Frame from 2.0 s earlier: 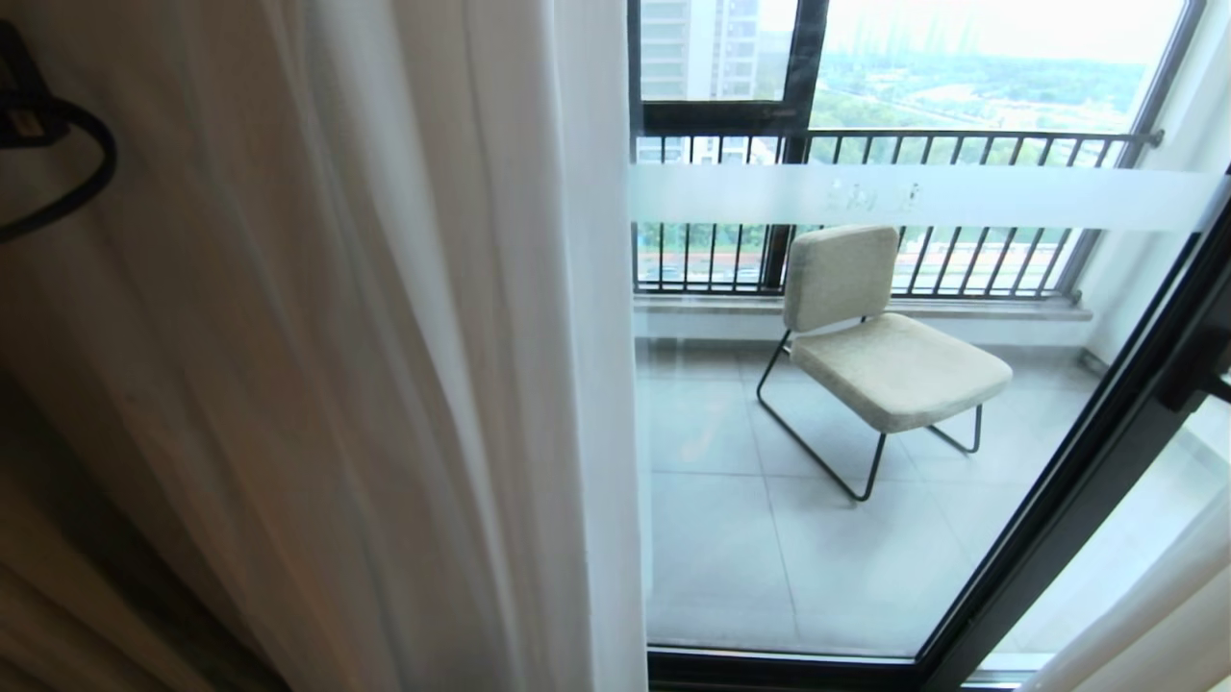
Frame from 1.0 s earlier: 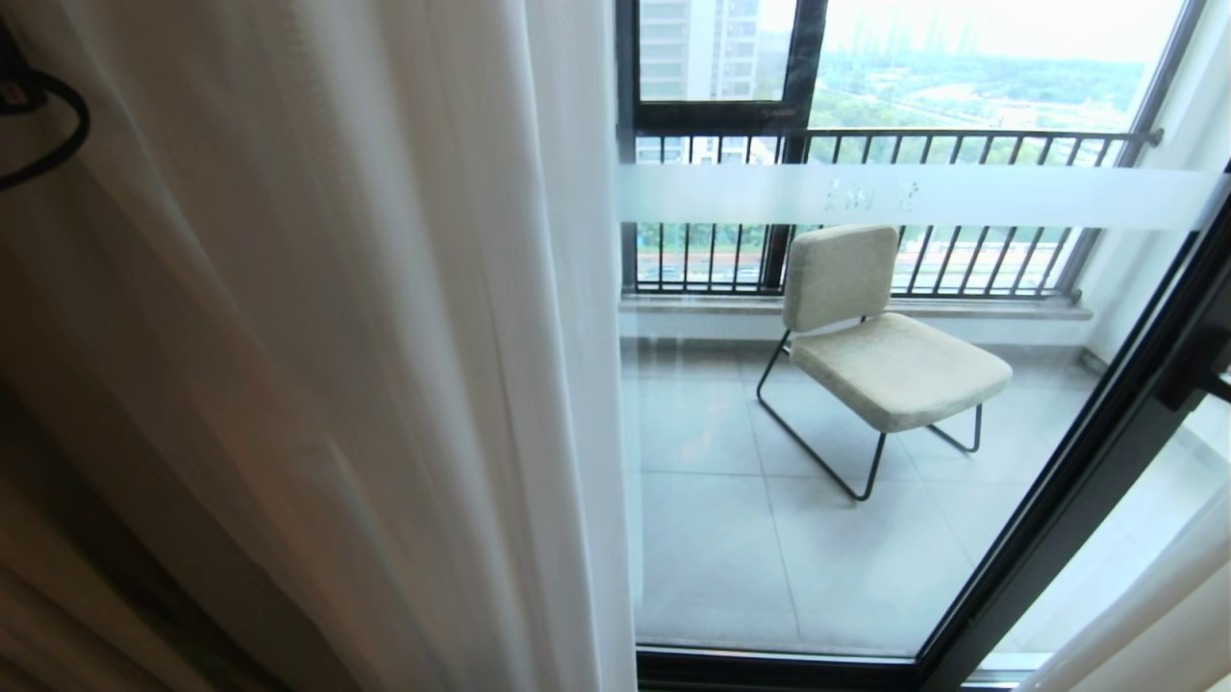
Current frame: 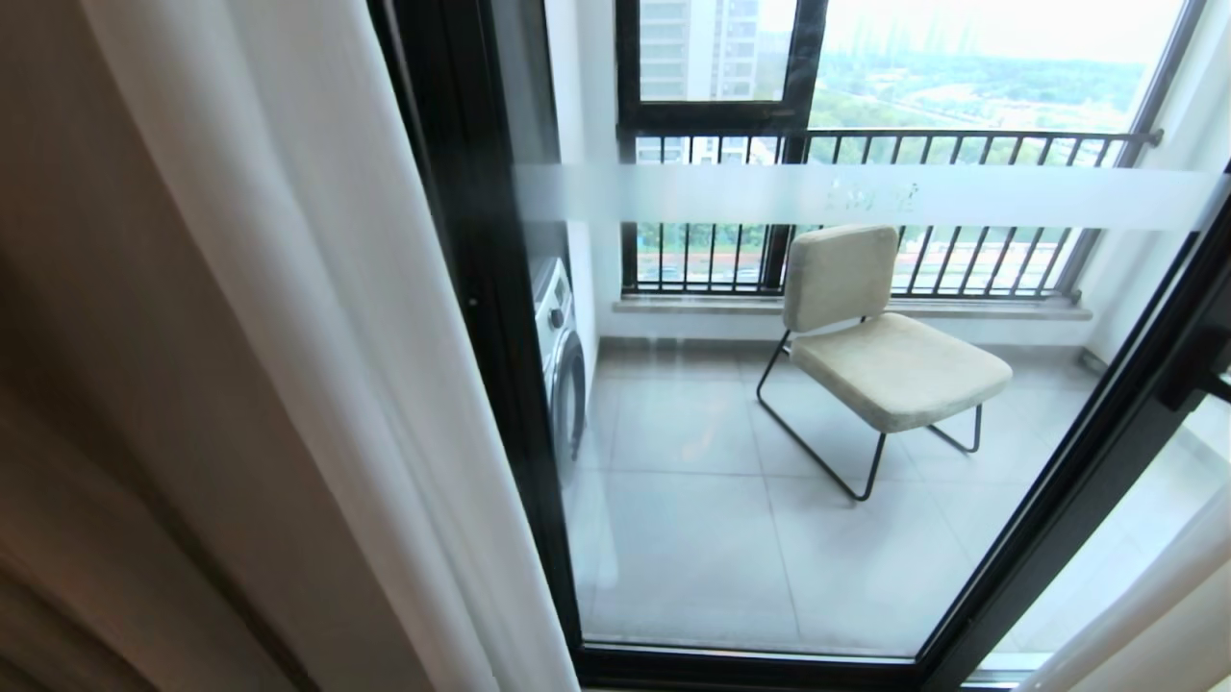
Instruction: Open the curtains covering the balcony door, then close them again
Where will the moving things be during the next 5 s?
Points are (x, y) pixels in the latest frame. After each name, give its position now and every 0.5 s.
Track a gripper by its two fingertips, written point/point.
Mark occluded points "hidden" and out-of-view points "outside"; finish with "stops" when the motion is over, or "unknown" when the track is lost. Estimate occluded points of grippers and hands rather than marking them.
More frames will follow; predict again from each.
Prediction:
white sheer curtain: (240, 369) (195, 387) (157, 433) (128, 510) (143, 481) (160, 430) (162, 420) (163, 415) (159, 428) (151, 444) (138, 467)
left gripper: outside outside outside outside outside outside outside (40, 27)/(17, 15) (23, 50)/(6, 38) (21, 71)/(2, 61) (35, 100)/(3, 97)

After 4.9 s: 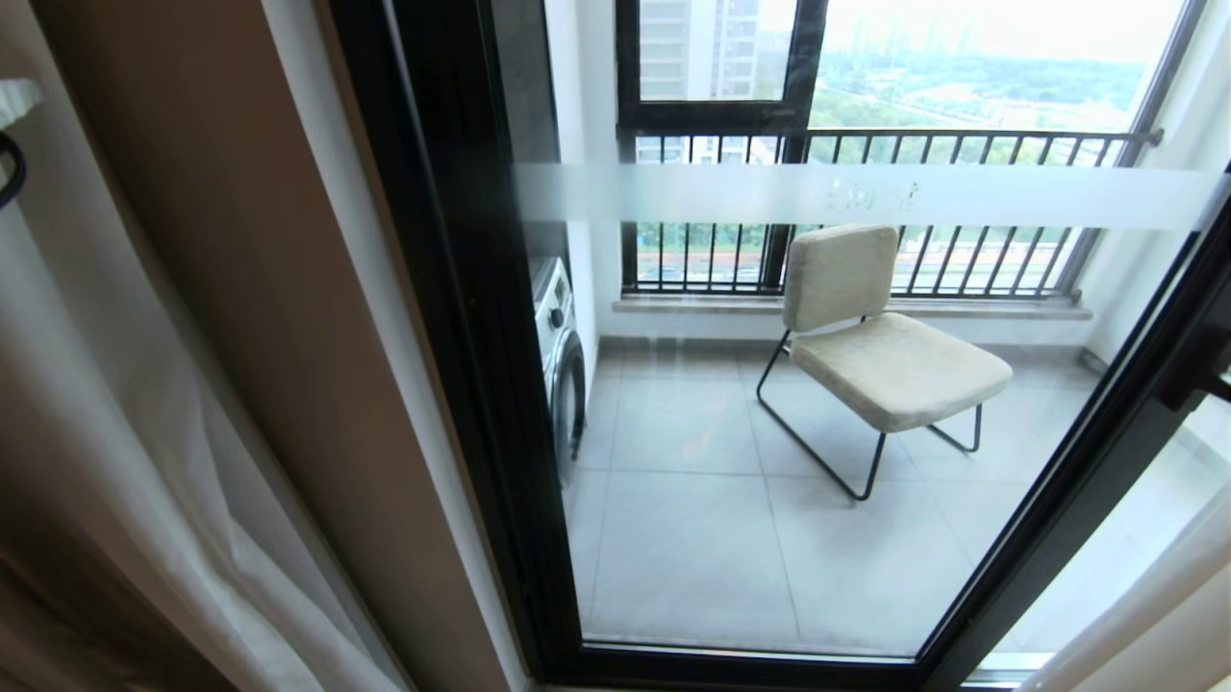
left gripper: (40, 90)/(4, 86) (19, 126)/(0, 124) outside outside outside (64, 446)/(0, 461) (128, 559)/(16, 578) (134, 669)/(12, 676) outside outside outside

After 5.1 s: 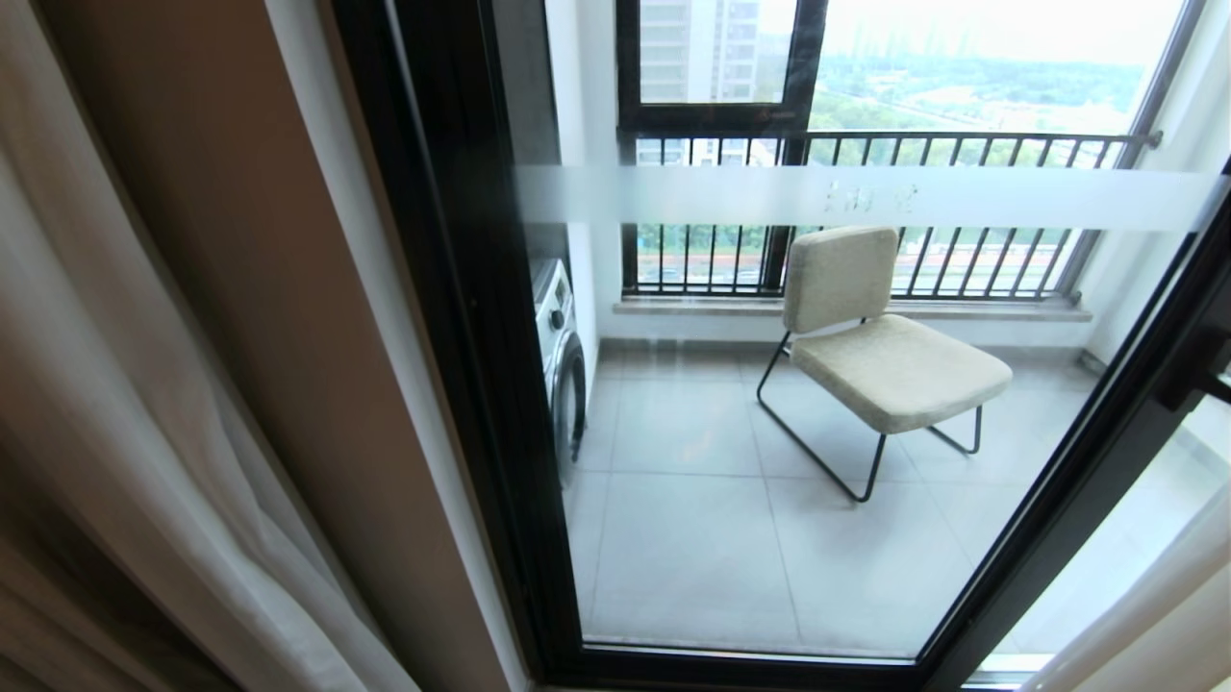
white sheer curtain: (140, 461) (140, 461) (140, 461) (140, 462) (132, 482) (79, 589) (30, 659) (35, 654) (35, 654) (33, 655) (13, 675)
white sheer curtain: (1162, 623) (1162, 623) (1162, 623) (1162, 623) (1174, 635) (1214, 675) hidden hidden hidden hidden (1187, 644)

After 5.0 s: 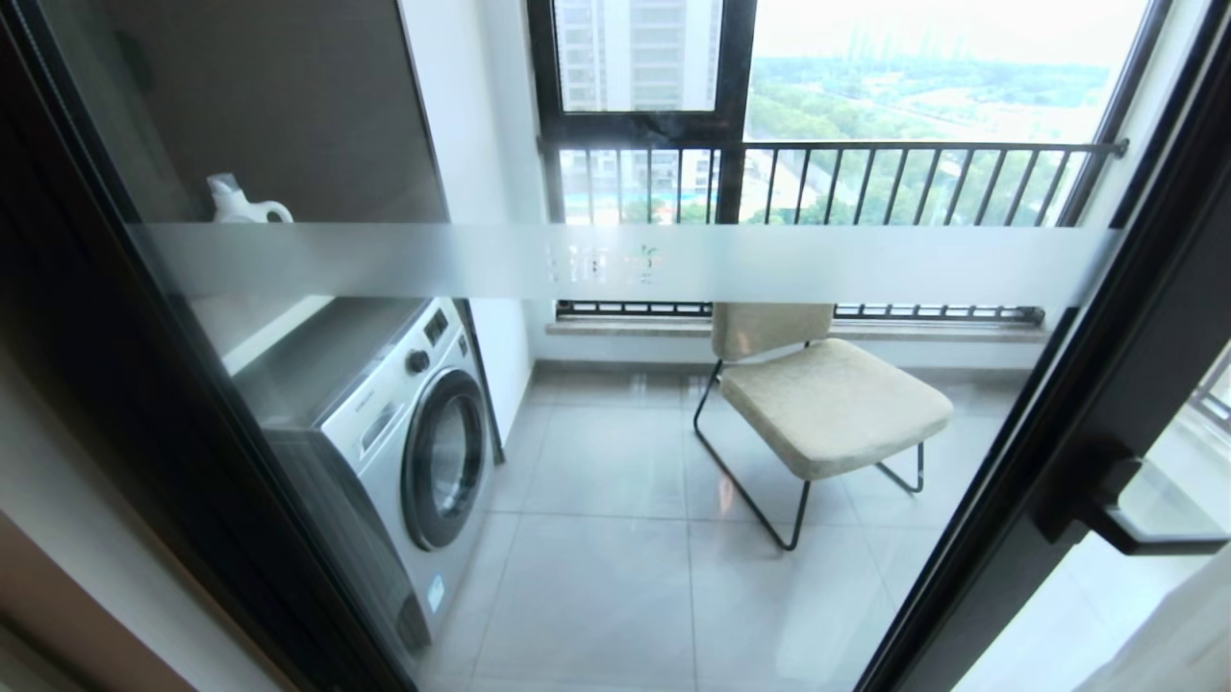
white sheer curtain: (1187, 644) (1162, 618) (1154, 609) (1154, 609) (1154, 609) (1154, 609) (1154, 609) (1135, 579) (1125, 562) stops

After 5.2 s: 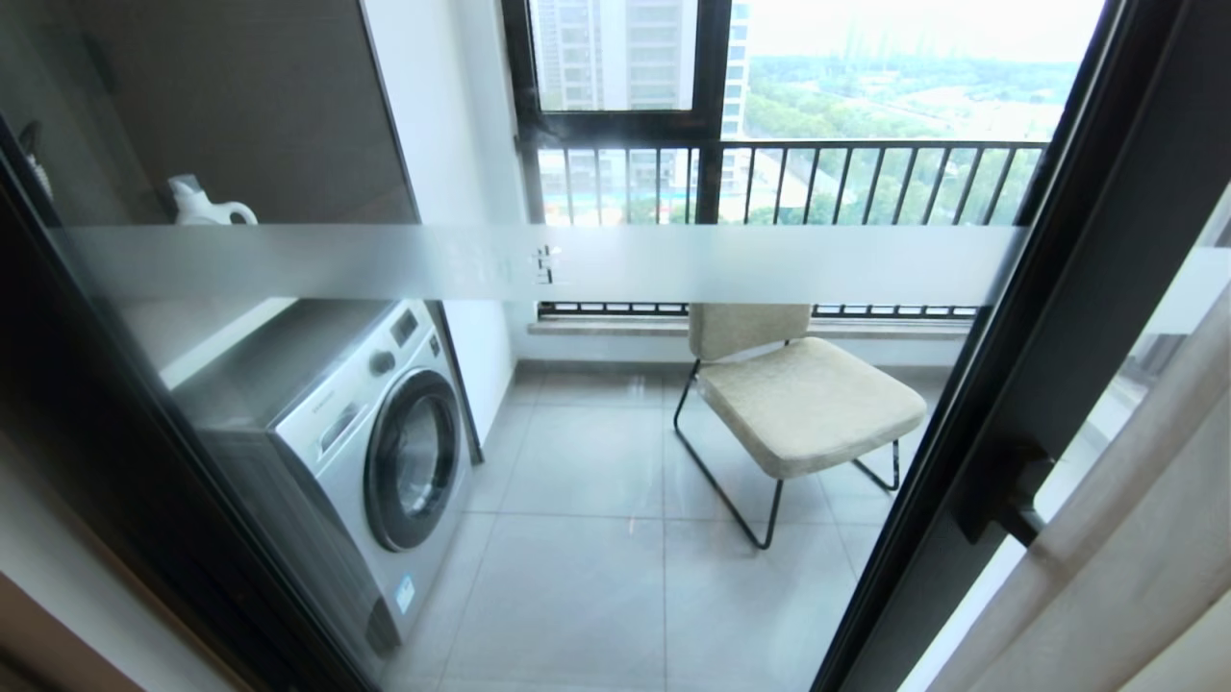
white sheer curtain: hidden hidden hidden hidden hidden hidden (54, 640) (53, 641) (46, 648) (36, 658) (25, 668)
white sheer curtain: (1133, 563) (1133, 563) (1133, 563) (1131, 559) (1127, 547) (1124, 536) (1121, 527) (1120, 519) (1109, 490) (1095, 446) (1085, 420)

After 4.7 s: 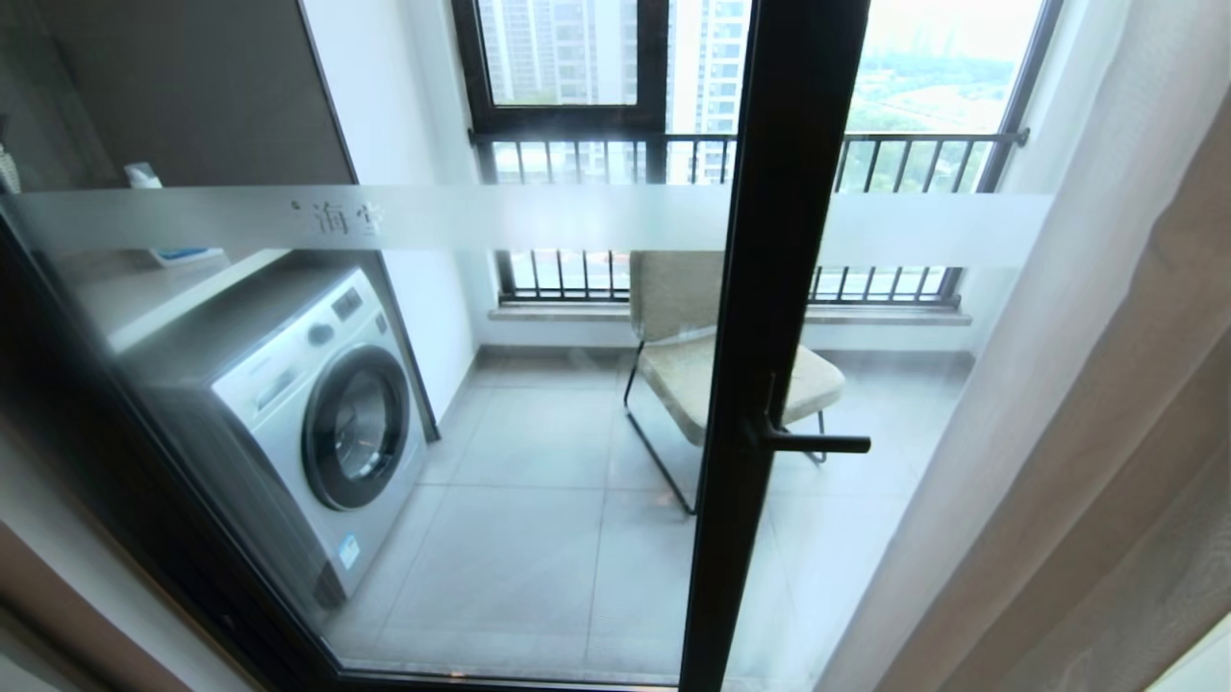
white sheer curtain: (1091, 431) (1082, 415) (1083, 408) (1068, 394) (1060, 394) (1046, 380) stops

